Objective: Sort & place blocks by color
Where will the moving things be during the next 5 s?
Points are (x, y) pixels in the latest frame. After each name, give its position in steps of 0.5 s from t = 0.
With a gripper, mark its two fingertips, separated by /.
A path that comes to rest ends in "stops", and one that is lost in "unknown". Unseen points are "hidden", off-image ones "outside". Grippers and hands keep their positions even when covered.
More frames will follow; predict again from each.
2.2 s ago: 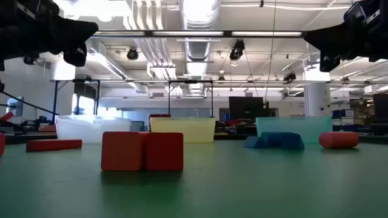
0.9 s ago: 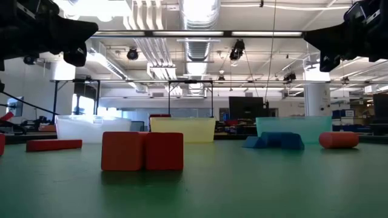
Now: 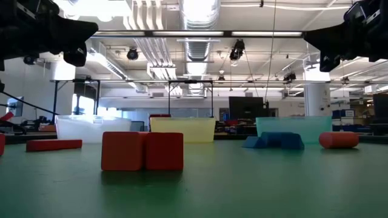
flat red rectangular block: (53, 145) (53, 145) (53, 145) (53, 145) (53, 145) (53, 145) (53, 145) (53, 145) (53, 145) (63, 145) (75, 145)
flat red rectangular block: (58, 144) (58, 144) (58, 144) (58, 144) (58, 144) (58, 144) (58, 144) (58, 144) (58, 144) (63, 144) (70, 144)
robot's left gripper: (100, 37)/(100, 37) (100, 37)/(100, 37) (100, 32)/(100, 32) outside outside outside (105, 74)/(105, 74) (32, 112)/(32, 112) (41, 116)/(42, 115) (44, 139)/(50, 141) (71, 136)/(77, 137)
robot's right gripper: (303, 48)/(302, 49) (303, 48)/(302, 49) (303, 47)/(302, 49) (303, 47)/(302, 49) (302, 47)/(301, 49) (302, 29)/(301, 31) (302, 28)/(301, 30) (299, 34)/(298, 36) (297, 38)/(296, 40) (296, 43)/(295, 44) (295, 46)/(295, 47)

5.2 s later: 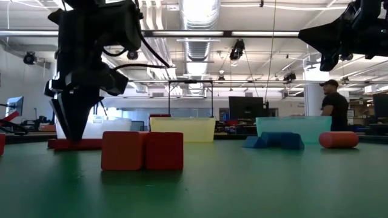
flat red rectangular block: (80, 145) (117, 114) (154, 83) (192, 51) (188, 99) hidden hidden hidden hidden hidden hidden
robot's left gripper: (70, 140)/(74, 141) (70, 147)/(71, 148) (93, 125)/(94, 124) (189, 60)/(190, 59) (184, 94)/(187, 94) (184, 100)/(189, 100) (191, 79)/(194, 77) (197, 56)/(195, 51) (203, 28)/(199, 24) (175, 12)/(175, 7) (165, 8)/(164, 3)
robot's right gripper: (295, 46)/(294, 48) (294, 48)/(294, 50) (294, 49)/(294, 51) (294, 50)/(294, 51) (294, 50)/(294, 51) (294, 53)/(294, 54) (294, 57)/(293, 58) (294, 48)/(294, 50) (288, 21)/(287, 23) (249, 24)/(249, 26) (228, 65)/(228, 66)

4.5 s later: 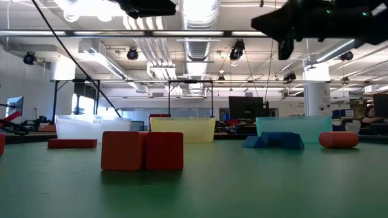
blue triangular block: (255, 142) (255, 142) (255, 142) (255, 142) (254, 142) (248, 130) (239, 110) (252, 106) hidden hidden hidden
robot's left gripper: (175, 12)/(175, 7) (165, 8)/(164, 3) (167, 10)/(166, 5) (167, 10)/(166, 5) (167, 11)/(166, 6) (167, 11)/(166, 6) (168, 7)/(168, 2) (169, 5)/outside (169, 5)/outside (169, 6)/(169, 1) (156, 62)/(157, 57)
robot's right gripper: (249, 24)/(249, 26) (228, 65)/(228, 66) (256, 114)/(255, 114) (256, 140)/(246, 135) (257, 150)/(247, 144) (246, 145)/(245, 143) (232, 114)/(232, 113) (251, 98)/(253, 95) (271, 117)/(277, 113) (261, 100)/(268, 98) (246, 65)/(248, 70)

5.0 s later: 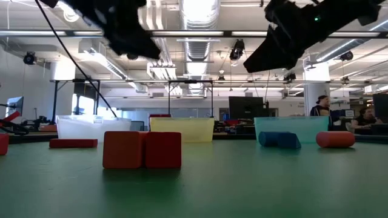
flat red rectangular block: (73, 143) (73, 143) (72, 140) (106, 111) (141, 82) (173, 61) (194, 81) (190, 119) (190, 139) stops
robot's left gripper: (156, 62)/(157, 57) (79, 125)/(73, 127) (80, 140)/(72, 145) (73, 145)/(70, 148) (119, 104)/(117, 104) (185, 57)/(185, 56) (193, 81)/(195, 81) (186, 101)/(191, 102) (198, 66)/(203, 63) (185, 40)/(188, 34) (179, 43)/(181, 37)
robot's right gripper: (246, 65)/(248, 70) (251, 63)/(252, 68) (251, 64)/(253, 69) (253, 64)/(254, 70) (262, 59)/(258, 69) (281, 54)/(273, 65) (275, 48)/(268, 59) (275, 48)/(268, 59) (275, 49)/(270, 62) (287, 78)/(289, 88) (293, 111)/(289, 109)

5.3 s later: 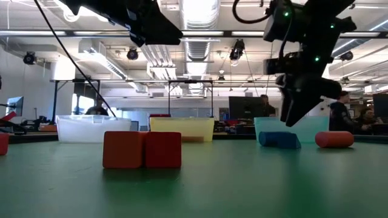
blue cylinder block: (276, 139) (265, 119) (253, 99) (242, 78) (227, 53) (213, 27) (215, 21) (214, 23) (194, 38) (140, 80) (98, 107)
robot's left gripper: (179, 42)/(181, 37) (181, 40)/(183, 34) (181, 38)/(184, 32) (187, 20)/(190, 10) outside (213, 15)/(217, 1) (219, 19)/(223, 6) (219, 20)/(222, 12) (211, 33)/(215, 26) (133, 84)/(139, 85) (98, 111)/(105, 113)
robot's right gripper: (289, 125)/(283, 121) (282, 143)/(276, 138) (277, 138)/(274, 135) (232, 61)/(233, 65) (214, 37)/(216, 42) (212, 28)/(214, 33) (211, 23)/(213, 29) (211, 23)/(214, 32) (219, 27)/(222, 38) (239, 45)/(243, 55) (237, 56)/(241, 64)

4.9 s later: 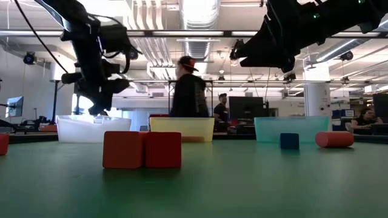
robot's left gripper: (100, 107)/(106, 108) (93, 121)/(102, 125) (105, 108)/(114, 110) (143, 53)/(150, 49) (147, 44)/(153, 39) (147, 46)/(153, 41) stops
robot's right gripper: (237, 56)/(241, 64) (236, 56)/(241, 64) (237, 52)/(241, 65) (257, 79)/(264, 92) (329, 115)/(335, 113) (372, 129)/(377, 124) outside outside outside outside outside

